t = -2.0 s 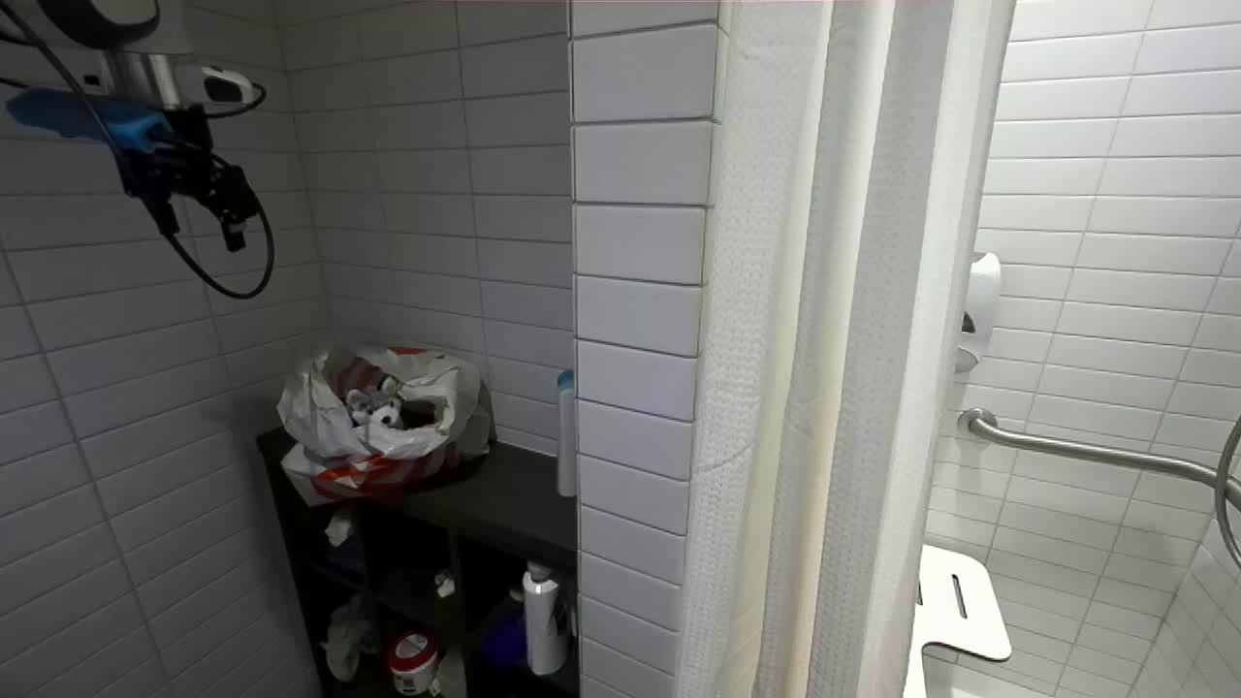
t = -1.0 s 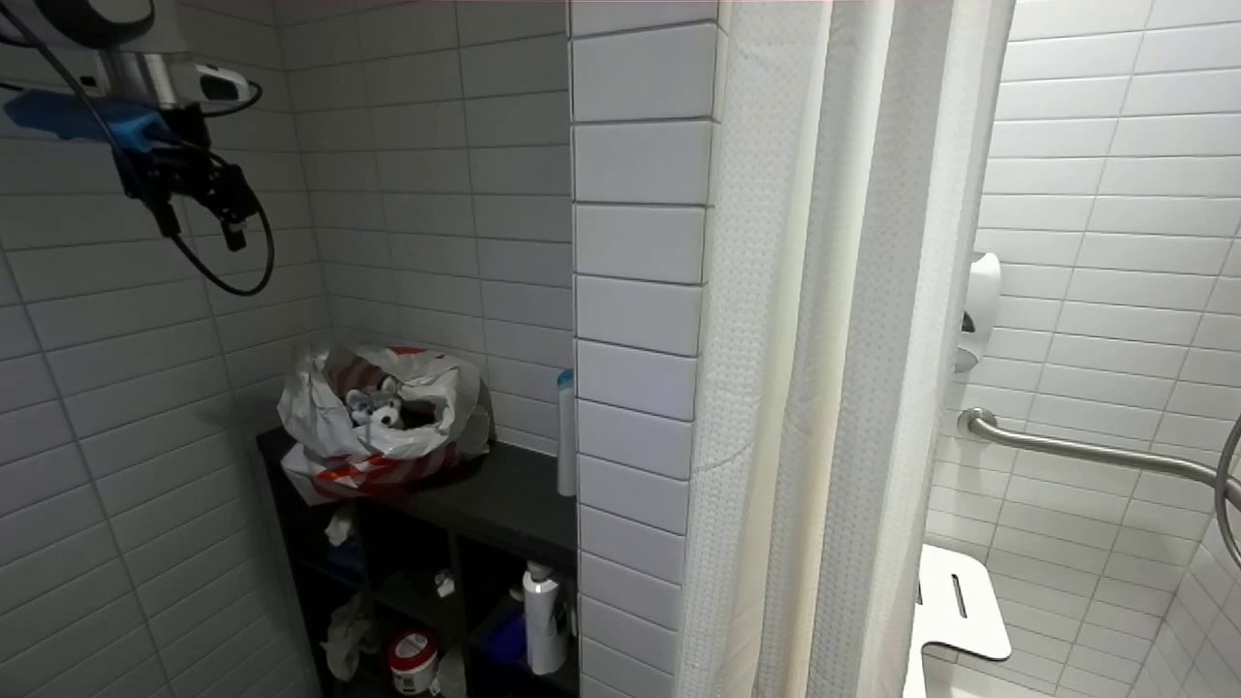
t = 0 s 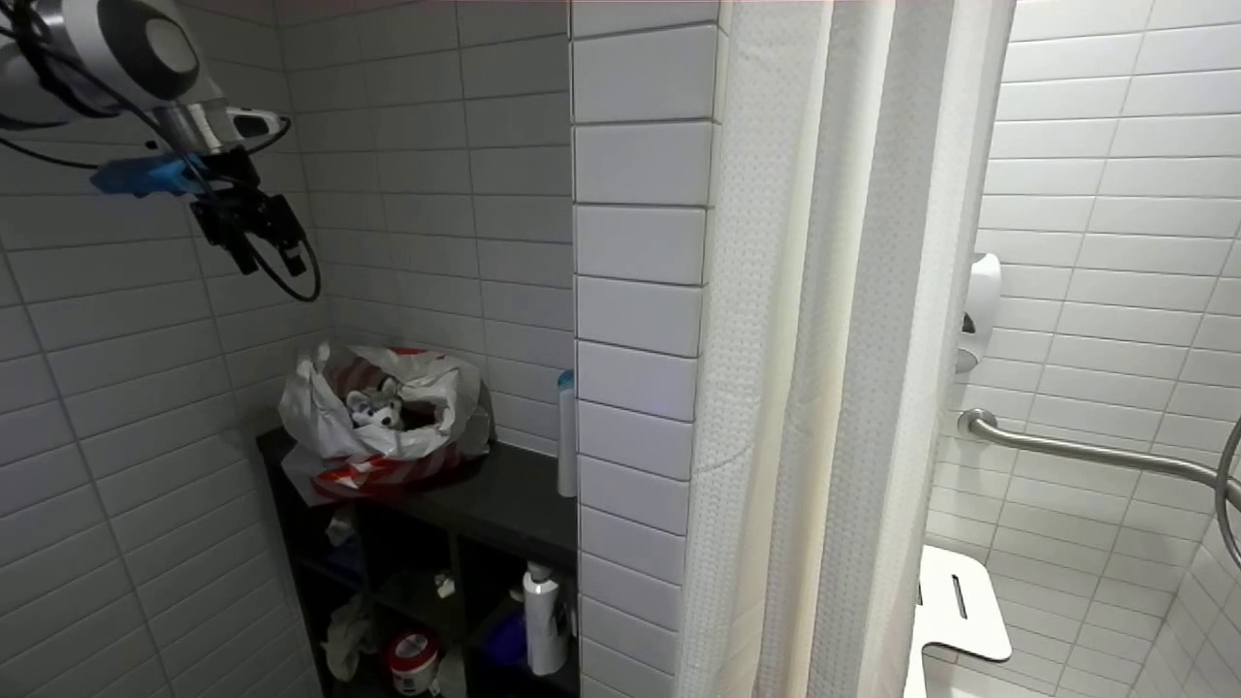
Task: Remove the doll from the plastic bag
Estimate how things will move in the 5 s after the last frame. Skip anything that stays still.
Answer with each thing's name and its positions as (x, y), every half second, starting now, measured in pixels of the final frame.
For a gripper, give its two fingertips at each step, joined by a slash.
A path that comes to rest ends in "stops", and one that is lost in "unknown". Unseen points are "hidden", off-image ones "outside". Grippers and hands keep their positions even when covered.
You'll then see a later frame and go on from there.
gripper: (298, 275)/(253, 275) (323, 296)/(287, 294) (310, 324)/(299, 315) (329, 320)/(340, 306) (322, 350)/(348, 332) (323, 359)/(356, 339) (324, 378)/(359, 358) (327, 383)/(359, 362) (346, 397)/(374, 375) (347, 402)/(374, 380) (352, 415)/(379, 395)

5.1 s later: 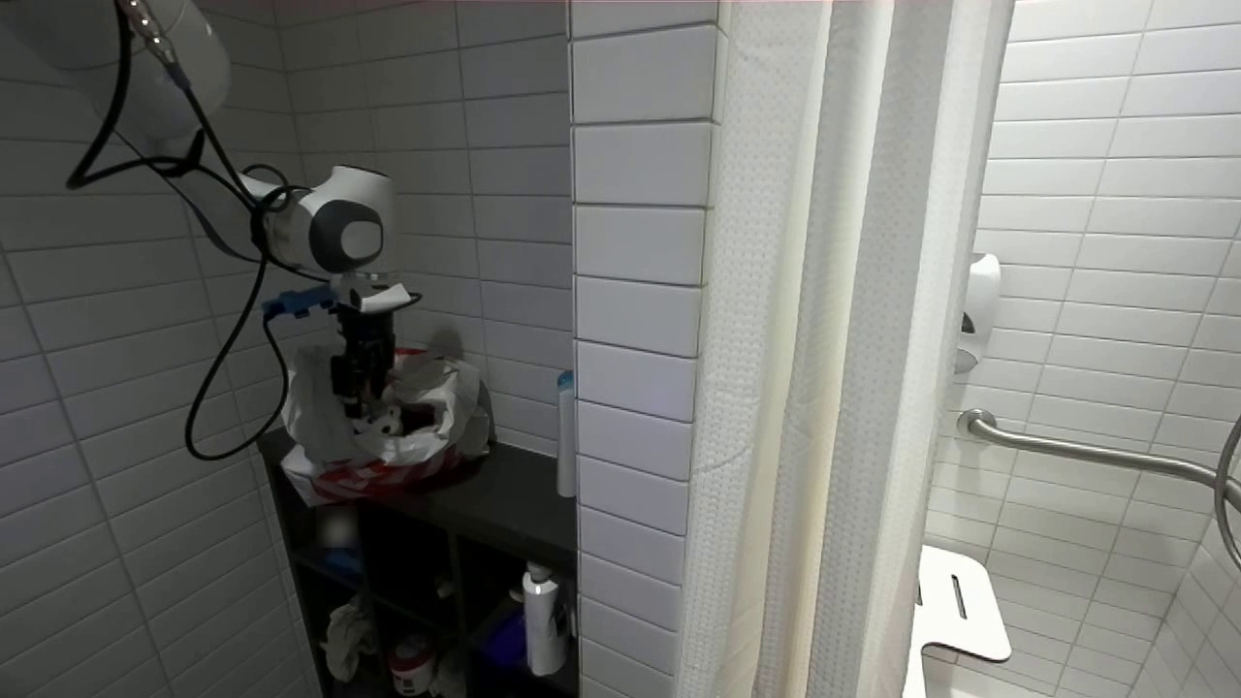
grey and white plush husky doll: (378, 419) (380, 414) (382, 408) (382, 399) (357, 333) (341, 281) (370, 270) (397, 304) (424, 337) (442, 351) (457, 332)
gripper: (355, 418)/(377, 400) (364, 415)/(370, 409) (370, 408)/(371, 407) (375, 381)/(376, 380) (349, 305)/(349, 304) (334, 244)/(334, 243) (370, 233)/(371, 232) (405, 289)/(405, 288) (436, 315)/(437, 314) (444, 319)/(445, 318) (463, 297)/(464, 296)

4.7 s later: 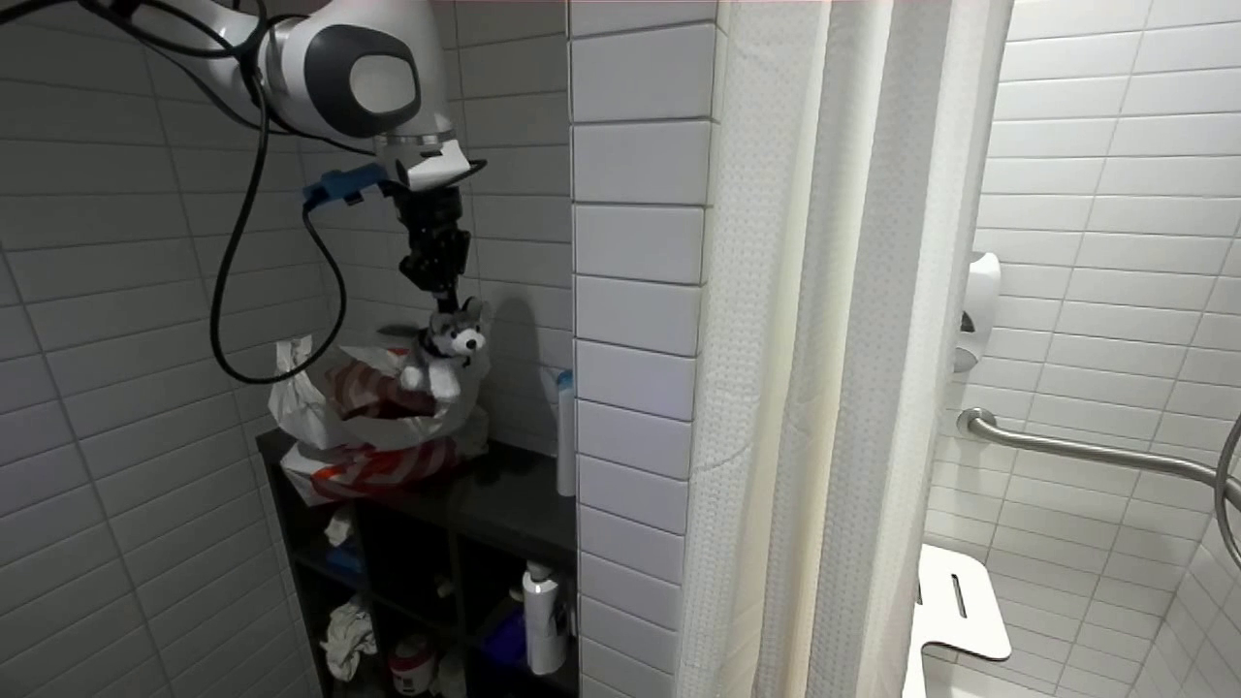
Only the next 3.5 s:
grey and white plush husky doll: (444, 349) (462, 326) (476, 326) (492, 321) (500, 324) (502, 355) (506, 401) (510, 447)
gripper: (449, 314)/(450, 313) (468, 292)/(469, 291) (479, 295)/(479, 294) (501, 284)/(502, 284) (509, 287)/(509, 287) (494, 315)/(496, 314) (479, 331)/(492, 320) (462, 301)/(481, 282)

